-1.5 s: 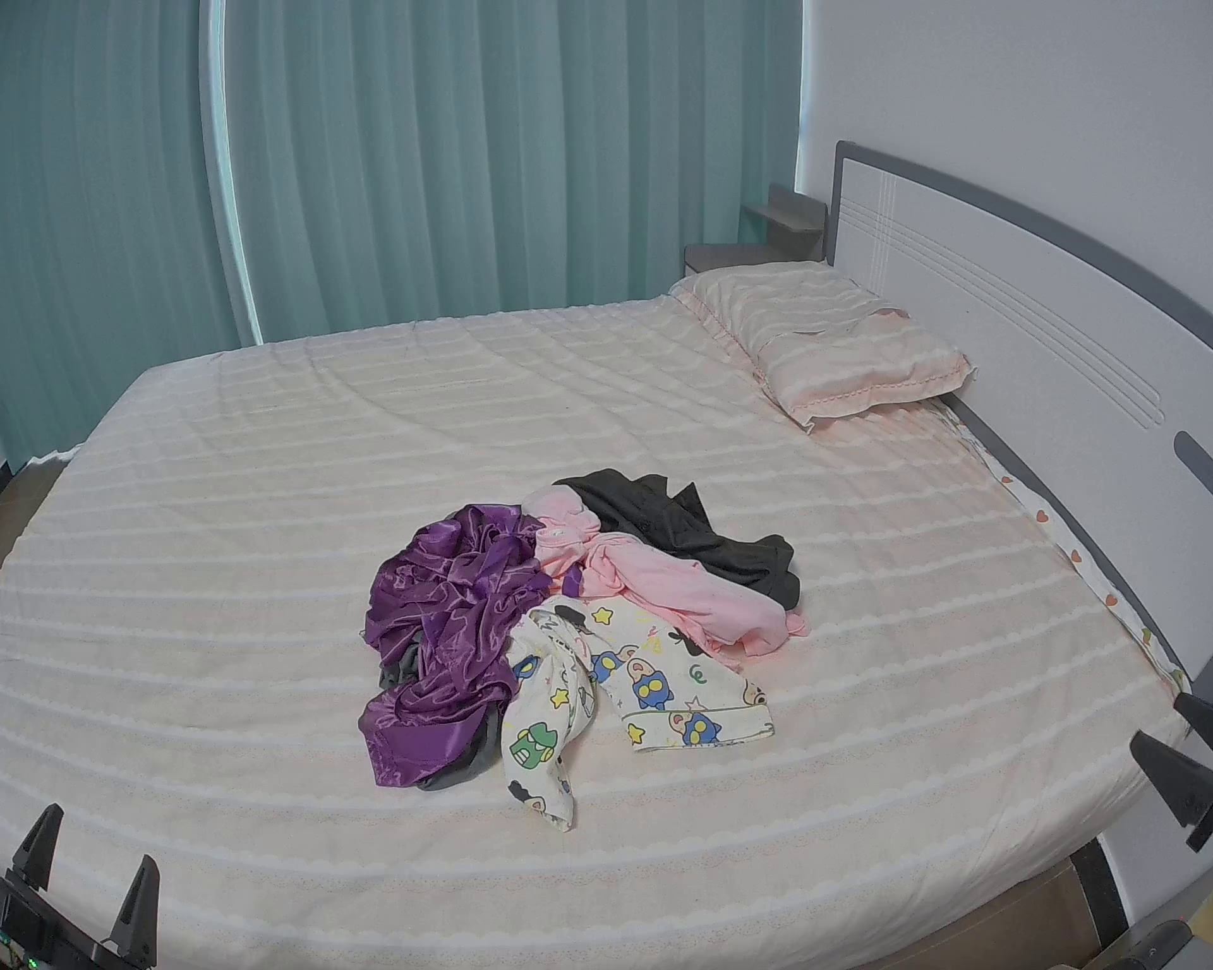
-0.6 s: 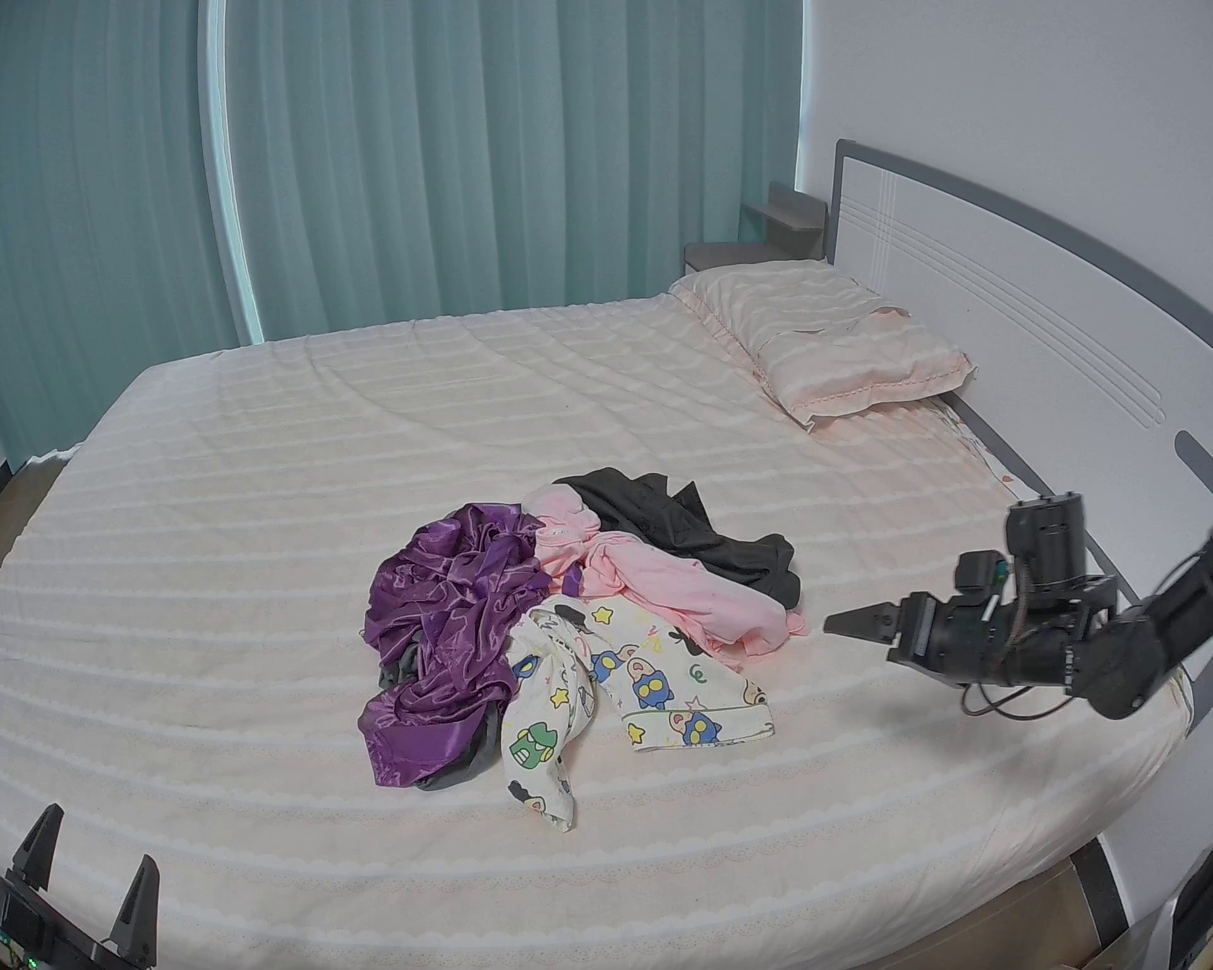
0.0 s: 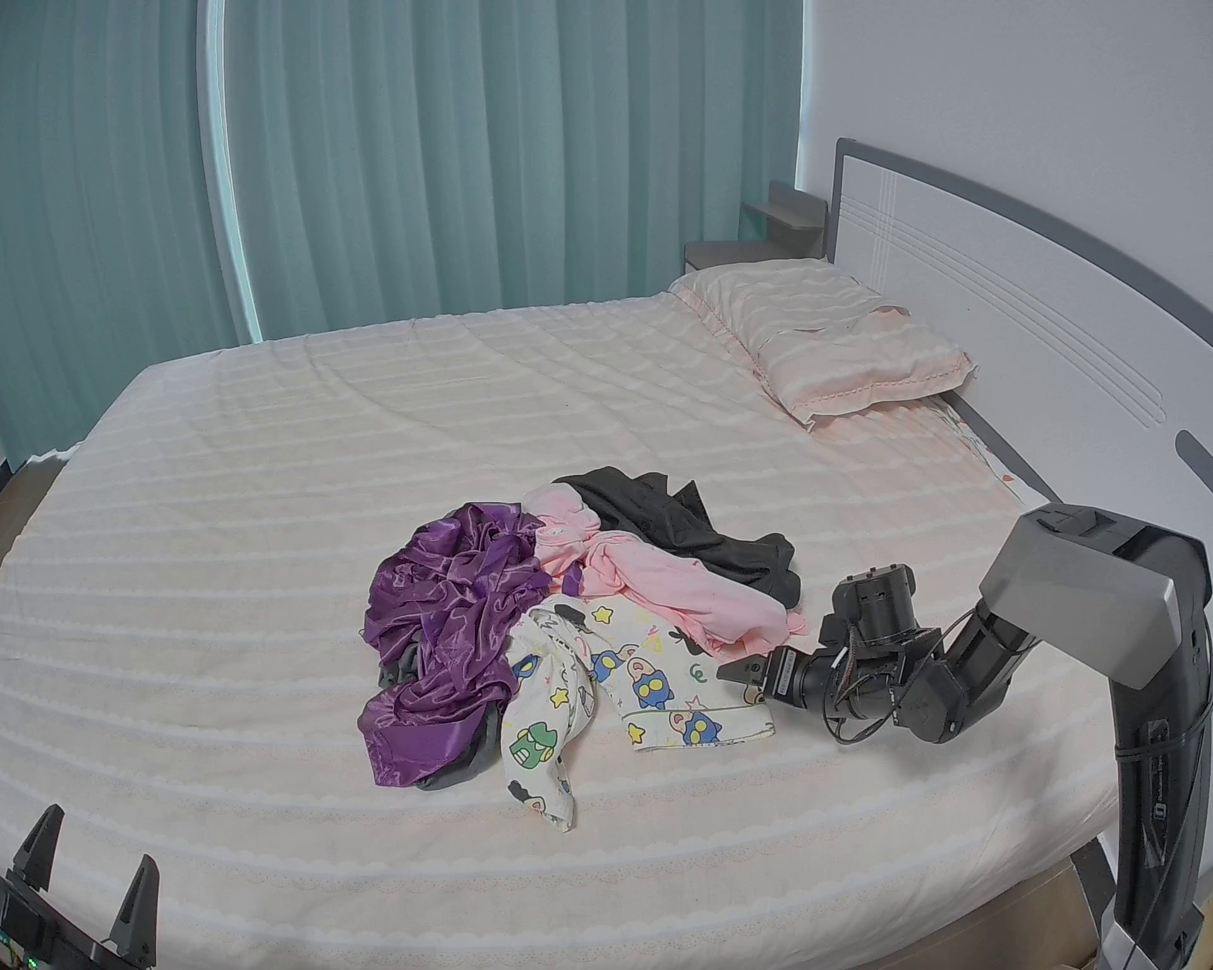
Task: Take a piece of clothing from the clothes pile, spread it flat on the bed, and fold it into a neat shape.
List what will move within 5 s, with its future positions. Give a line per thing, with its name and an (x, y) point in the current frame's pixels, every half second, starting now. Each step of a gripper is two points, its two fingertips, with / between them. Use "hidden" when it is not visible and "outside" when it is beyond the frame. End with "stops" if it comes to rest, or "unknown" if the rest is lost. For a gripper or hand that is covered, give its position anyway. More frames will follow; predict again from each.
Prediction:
white cartoon-print pajama shirt: (625, 686) (625, 686) (625, 686) (628, 683) (647, 677) (696, 668) (773, 656) (794, 637) (799, 609) stops
robot's left gripper: (61, 809)/(148, 857) (61, 809)/(148, 857) (61, 809)/(148, 857) (61, 809)/(148, 858) (14, 735)/(85, 801) (227, 728)/(294, 829) (448, 740)/(544, 816) (530, 723)/(639, 766) (558, 711)/(665, 734) (592, 722)/(701, 740) (581, 724)/(688, 724)
robot's right gripper: (718, 672)/(781, 697) (680, 699)/(749, 712) (703, 710)/(708, 711) (725, 690)/(730, 691) (776, 639)/(780, 640) (842, 495)/(844, 497) (898, 373)/(899, 377) (905, 334)/(905, 338) (905, 264)/(905, 269) stops

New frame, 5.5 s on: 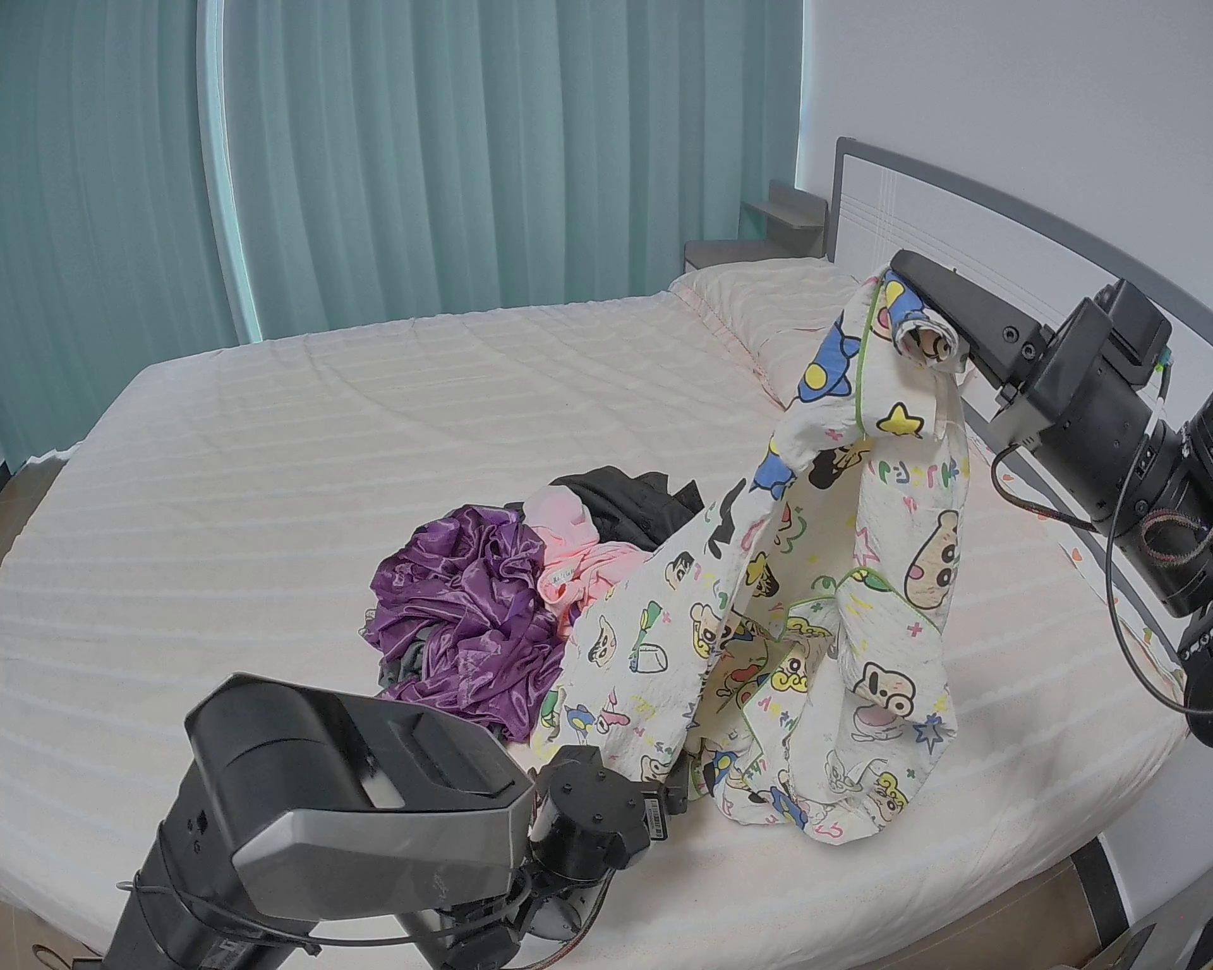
white cartoon-print pajama shirt: (794, 602) (800, 606) (808, 633) (787, 613) (739, 597) (711, 658) (689, 707) (685, 698) (681, 687) stops
robot's left gripper: (575, 753)/(675, 754) (598, 768)/(623, 768) (550, 728)/(554, 728) (437, 506)/(442, 504) (385, 415)/(389, 412) (424, 606)/(427, 604) (445, 637)/(448, 635) (439, 636)/(443, 633) (426, 623)/(429, 620) (417, 620)/(420, 617) (412, 627)/(415, 624)
robot's right gripper: (902, 257)/(903, 262) (911, 263)/(911, 268) (946, 311)/(947, 315) (1006, 284)/(1007, 289) (1020, 254)/(1022, 260) (935, 512)/(936, 517) (896, 545)/(897, 549) (910, 536)/(910, 540) stops

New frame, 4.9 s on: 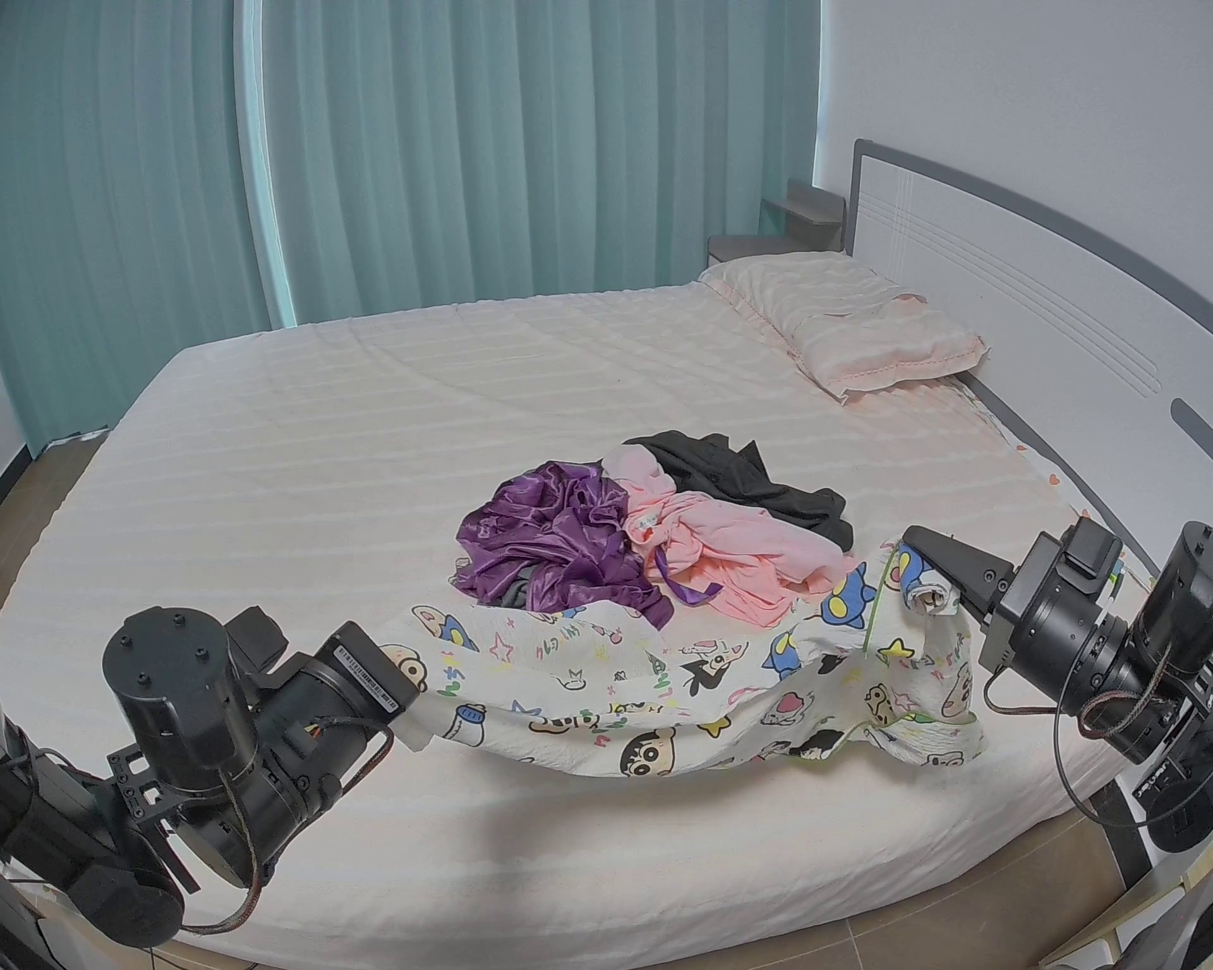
white cartoon-print pajama shirt: (686, 682) (694, 697) (701, 705) (703, 709) (705, 712) (704, 711) (705, 698) (717, 694) (726, 683) (707, 632) (688, 593)
robot's left gripper: (412, 626)/(415, 623) (414, 627)/(417, 624) (414, 629)/(417, 626) (413, 628)/(416, 625) (413, 628)/(416, 625) (406, 619)/(409, 616) (379, 607)/(382, 604) (324, 589)/(327, 587) (245, 544)/(248, 541) (179, 482)/(180, 479) (171, 475)/(171, 471)
robot's right gripper: (910, 536)/(910, 541) (900, 546)/(900, 550) (899, 545)/(899, 550) (898, 546)/(898, 550) (899, 544)/(899, 548) (910, 532)/(910, 537) (967, 482)/(967, 486) (1085, 419)/(1079, 423) (1184, 298)/(1176, 302) outside/(1209, 207) outside

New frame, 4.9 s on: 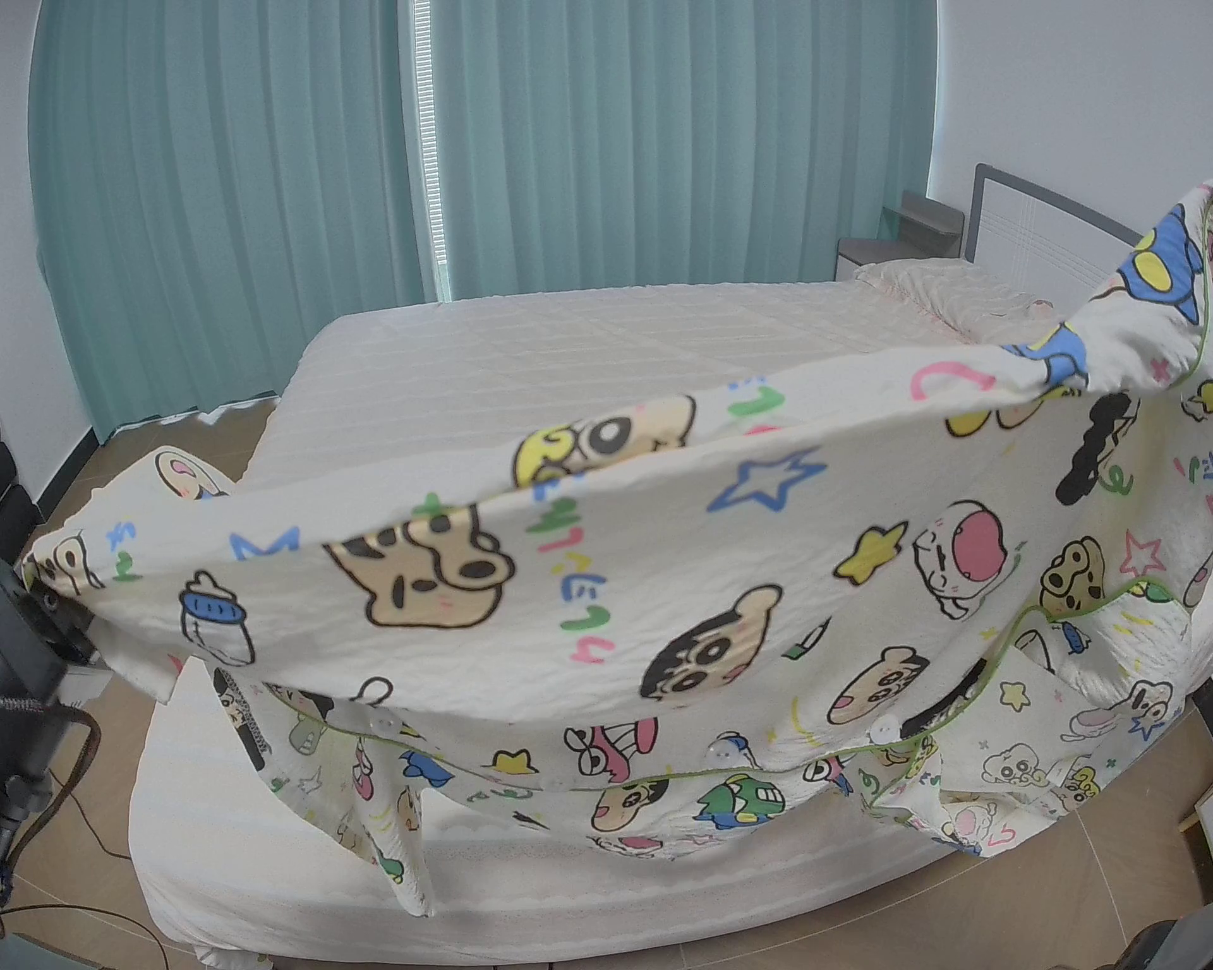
white cartoon-print pajama shirt: (692, 591) (672, 598) (652, 606) (637, 620) (630, 640) (629, 648) (639, 649) (644, 653) (643, 670) (641, 690) (641, 698)
robot's left gripper: (169, 470)/(169, 466) (235, 561)/(236, 558) (274, 524)/(277, 520) (304, 529)/(307, 526) (311, 539)/(314, 536) (307, 557)/(310, 554) (309, 559)/(312, 556) (353, 544)/(356, 541) (394, 541)/(396, 538) (361, 569)/(417, 521) (307, 561)/(356, 509)
robot's right gripper: outside (1131, 180)/(1126, 186) (987, 256)/(986, 262) (947, 296)/(948, 302) (918, 342)/(919, 347) (911, 354)/(912, 359) (913, 356)/(915, 361) (906, 373)/(908, 378) (872, 409)/(875, 412) (821, 411)/(853, 465) (843, 424)/(865, 492)

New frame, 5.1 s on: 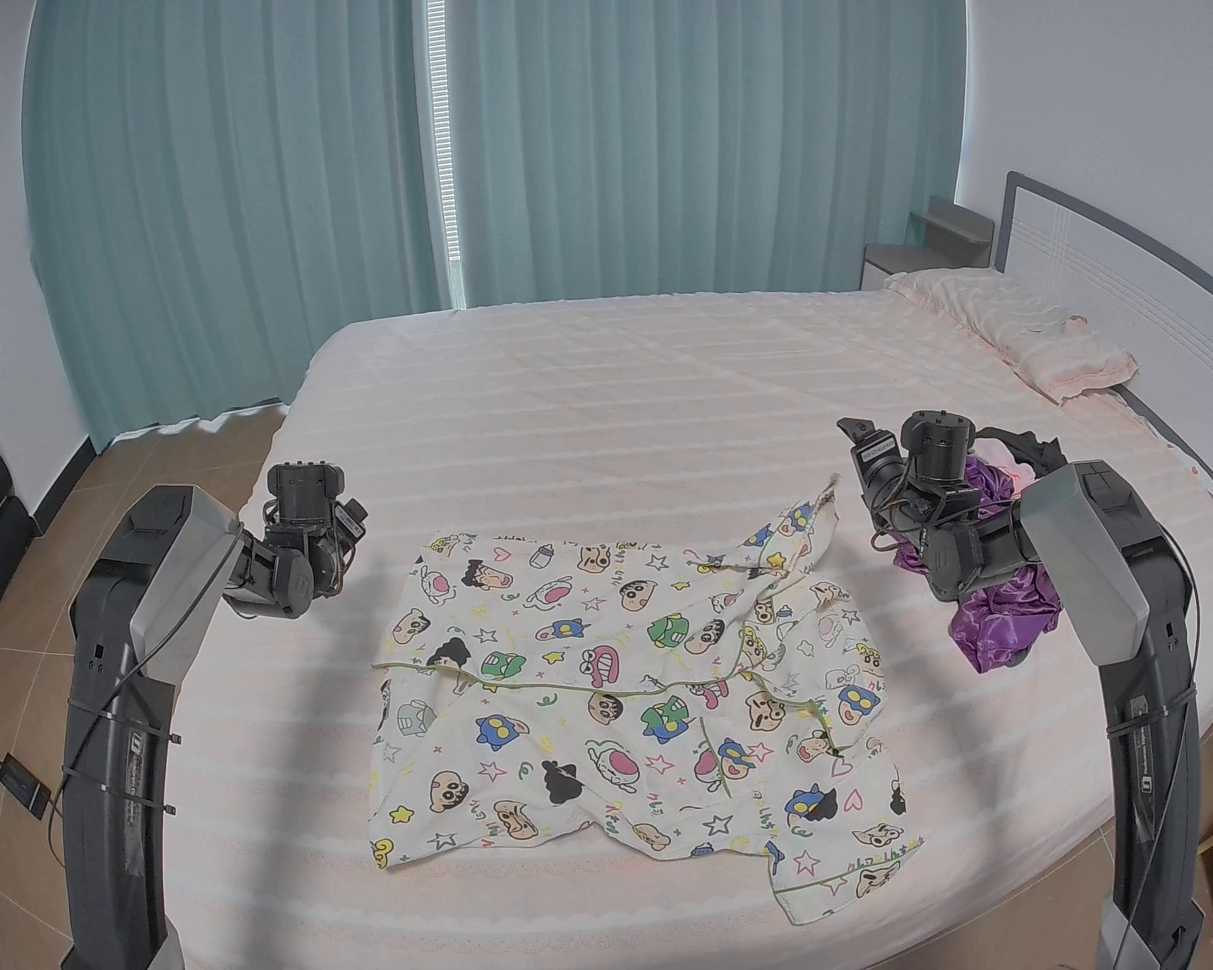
robot's left gripper: (304, 569)/(353, 518) (319, 620)/(370, 564) (332, 737)/(386, 679) (376, 786)/(438, 739) (371, 836)/(441, 803) (384, 831)/(449, 802) (389, 773)/(391, 771) (364, 721)/(367, 720) (370, 719)/(373, 717) (373, 707)/(375, 706) (330, 705)/(387, 664)
robot's right gripper: (847, 429)/(867, 498) (845, 478)/(874, 548) (864, 586)/(899, 649) (866, 641)/(902, 697) (864, 646)/(901, 702) (866, 650)/(903, 705) (864, 696)/(912, 736) (850, 773)/(907, 787) (837, 832)/(895, 825) (868, 814)/(871, 813) (883, 800)/(886, 800)

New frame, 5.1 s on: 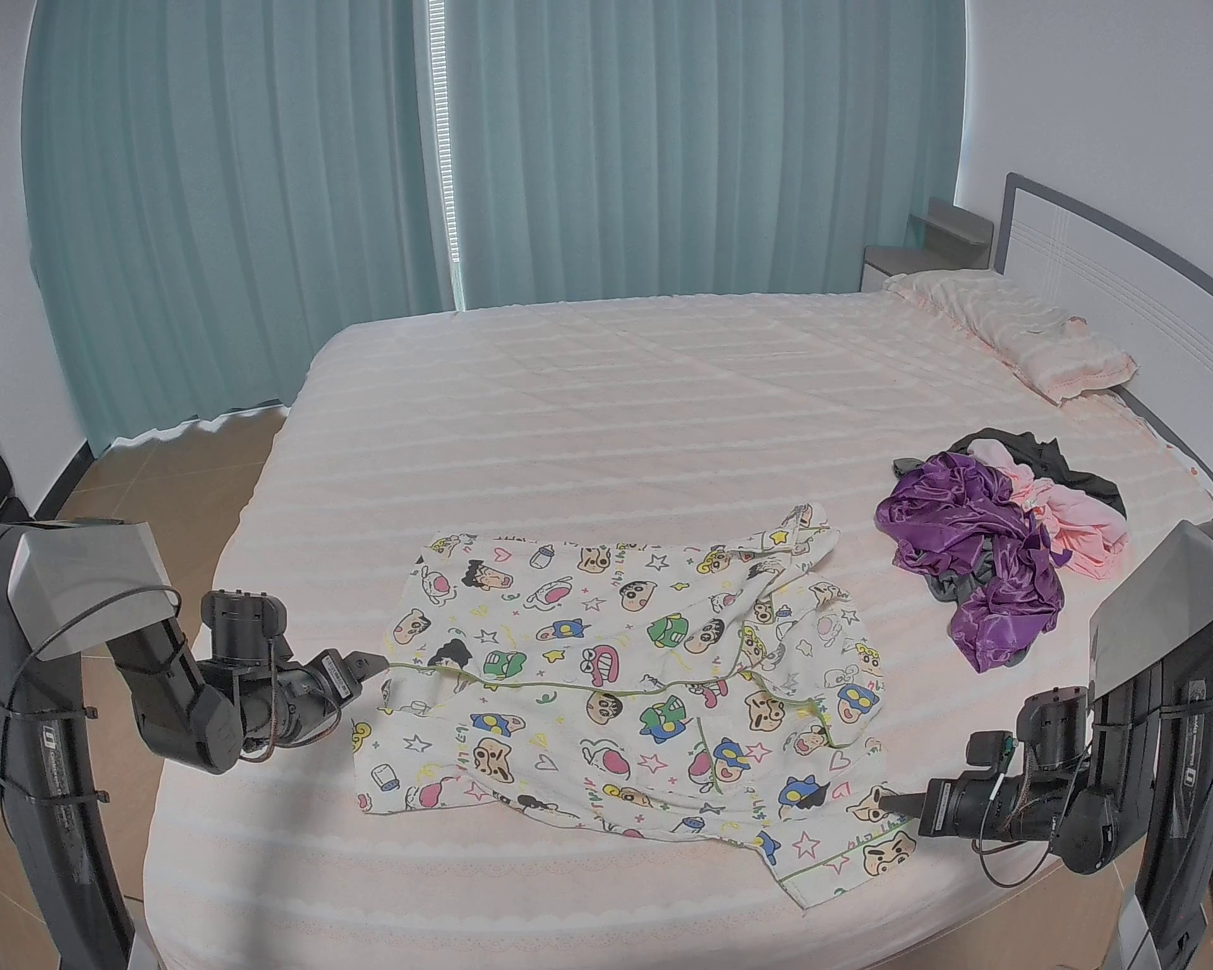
white cartoon-print pajama shirt: (637, 693) (637, 693) (648, 686) (648, 686) (648, 688) (648, 688) (647, 691) (642, 702) (640, 720) (639, 750) (638, 765)
robot's left gripper: (326, 710)/(381, 668) (334, 780)/(391, 761) (357, 785)/(416, 774) (370, 813)/(429, 813) (383, 803)/(440, 808) (401, 802)/(459, 812) (416, 824)/(419, 824) (403, 846)/(406, 846) (383, 877)/(386, 878) (373, 929)/(376, 930) (361, 943)/(370, 947)
robot's right gripper: (884, 801)/(887, 801) (888, 801)/(891, 801) (936, 731)/(938, 732) (941, 736)/(943, 737) (939, 742)/(940, 744) (937, 743)/(940, 744) (937, 745)/(939, 746) (930, 812)/(932, 813) (946, 809)/(948, 809) (951, 844)/(953, 844) (951, 885)/(955, 885)

